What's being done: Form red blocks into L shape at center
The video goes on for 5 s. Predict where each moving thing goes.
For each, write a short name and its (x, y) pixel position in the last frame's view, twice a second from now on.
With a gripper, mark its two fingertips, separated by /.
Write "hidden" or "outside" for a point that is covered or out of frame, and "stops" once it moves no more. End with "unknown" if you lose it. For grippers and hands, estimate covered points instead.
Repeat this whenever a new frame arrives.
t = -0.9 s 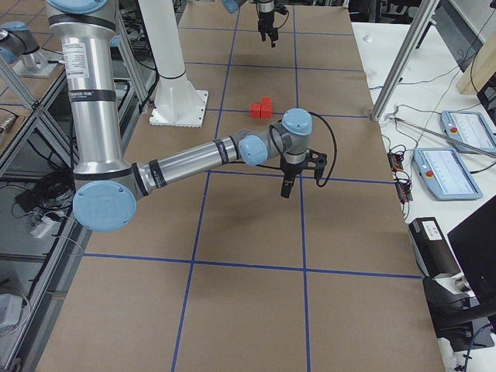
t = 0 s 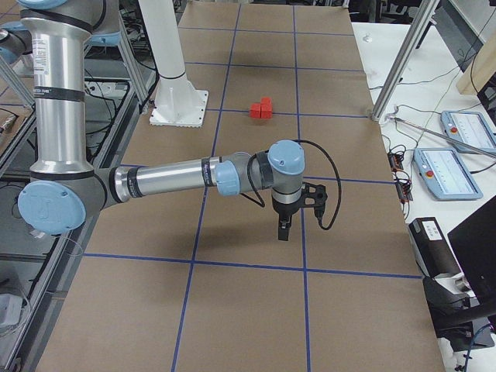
robot's left gripper: outside/(287, 4) outside outside outside outside stops
robot's right gripper: (288, 212)/(285, 237) (286, 219)/(285, 245) (286, 228)/(285, 253) (285, 229)/(284, 255) (280, 225)/(278, 252) (279, 227)/(276, 253) (280, 231)/(277, 257) stops

